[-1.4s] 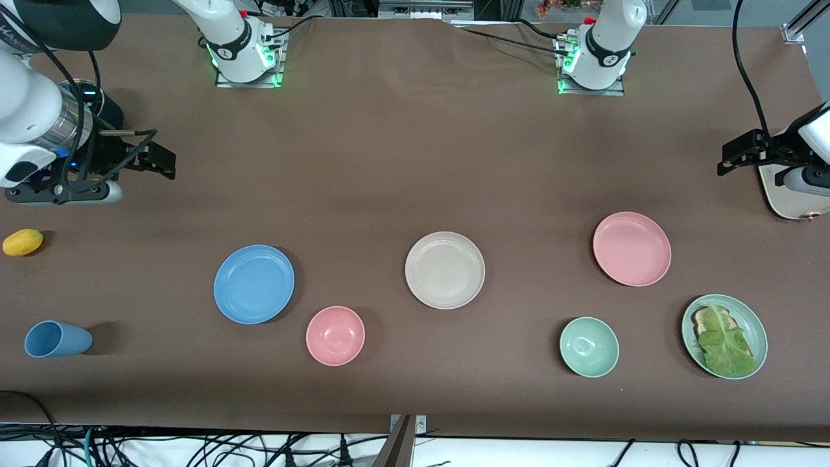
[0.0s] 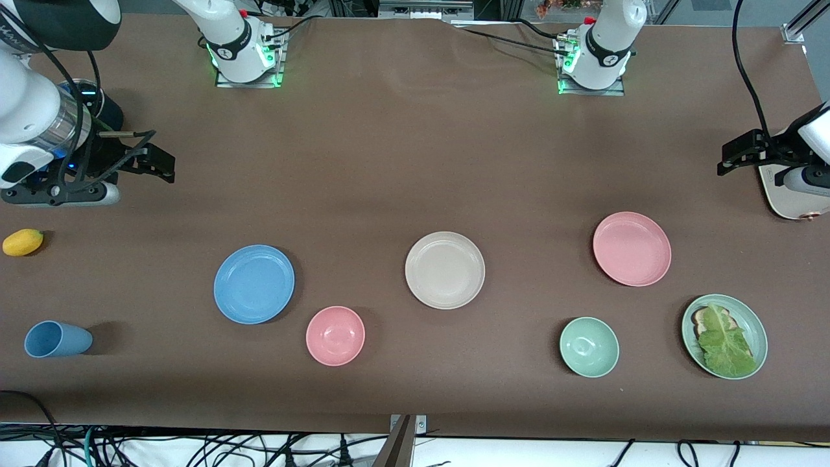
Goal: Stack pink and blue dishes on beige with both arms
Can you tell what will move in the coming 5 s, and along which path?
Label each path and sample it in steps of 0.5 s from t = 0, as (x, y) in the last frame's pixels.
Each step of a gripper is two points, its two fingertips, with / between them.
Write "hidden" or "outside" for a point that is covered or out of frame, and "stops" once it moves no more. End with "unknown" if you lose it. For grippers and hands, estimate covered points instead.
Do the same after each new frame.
robot's left gripper: (721, 170)/(775, 180) (721, 170)/(775, 180) (721, 170)/(775, 180) (721, 170)/(775, 180) (721, 170)/(775, 180) (722, 170)/(775, 180) (719, 184)/(769, 191) (686, 210)/(728, 215) (678, 239)/(717, 242) (660, 257)/(695, 258) (654, 256)/(679, 258)

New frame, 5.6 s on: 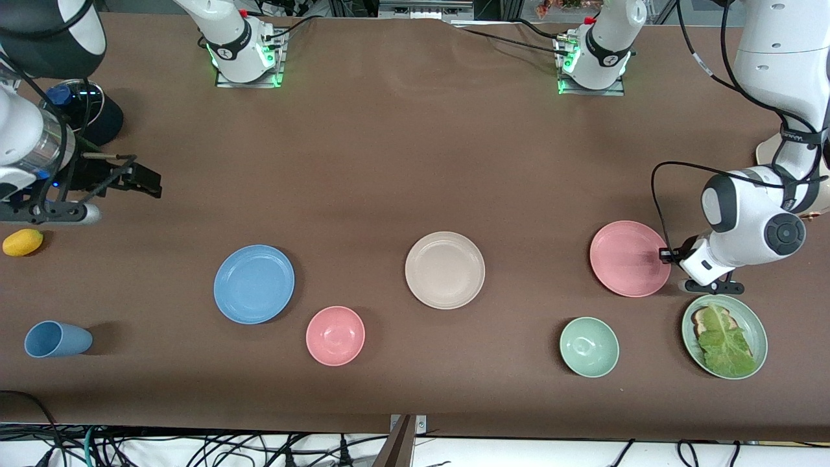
pink plate: (630, 258) (589, 265) (546, 268) (502, 270) (458, 272) (446, 270) stops
blue plate: (254, 284) (254, 284) (254, 284) (254, 284) (254, 284) (254, 284) (254, 284) (254, 284) (251, 285) (284, 277) (330, 265)
robot's left gripper: (666, 260)/(669, 260) (637, 261)/(639, 261) (577, 259)/(579, 258) (511, 254)/(513, 254) (489, 260)/(491, 260) (491, 274)/(515, 269) (540, 278)/(575, 268) (590, 273)/(626, 268) (631, 253)/(670, 249) (667, 231)/(709, 225) (701, 190)/(750, 184)
robot's right gripper: (107, 193)/(157, 194) (120, 221)/(167, 222) (152, 255)/(194, 256) (172, 273)/(209, 274) (182, 276)/(216, 277) (184, 278)/(217, 279) (193, 282)/(221, 282) (205, 282)/(221, 283) (212, 283)/(214, 284) (213, 281)/(216, 281) (253, 272)/(255, 272)

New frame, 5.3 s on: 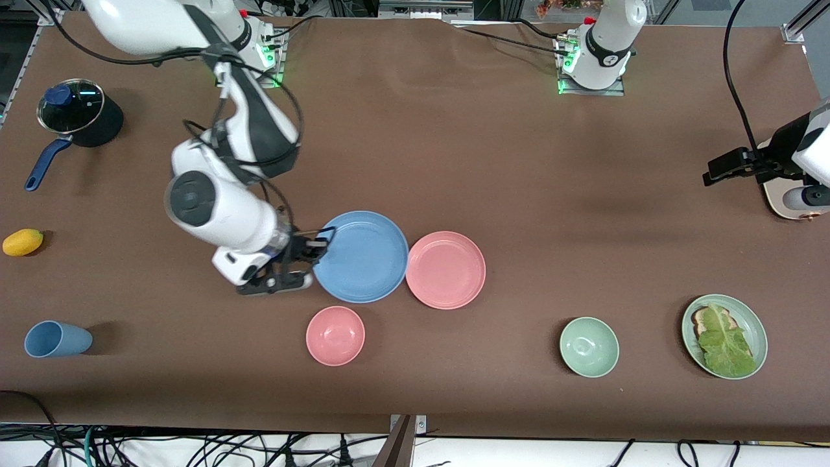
blue plate: (361, 257) (416, 254) (441, 264) (445, 273) stops
robot's left gripper: (707, 180)/(755, 177) (714, 166)/(766, 165) stops
robot's right gripper: (313, 260)/(315, 260) (385, 248)/(387, 248) (401, 254)/(403, 254) (405, 266)/(406, 266) (407, 264)/(409, 264) (399, 263)/(411, 265) (358, 264)/(392, 271) (287, 270)/(327, 275) (215, 256)/(260, 258) (152, 235)/(200, 233) (105, 183)/(155, 182)

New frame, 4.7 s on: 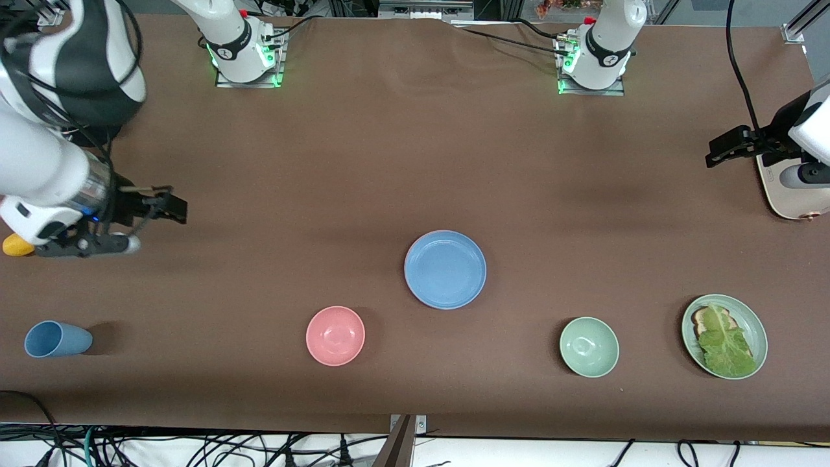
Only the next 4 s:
robot's right gripper: (133, 221)/(182, 219) (102, 165)/(151, 164) (81, 152)/(131, 151) (88, 168)/(138, 166) (88, 179)/(140, 176) (87, 181)/(139, 178) (86, 181)/(138, 178) (83, 182)/(136, 178) (73, 181)/(126, 179)

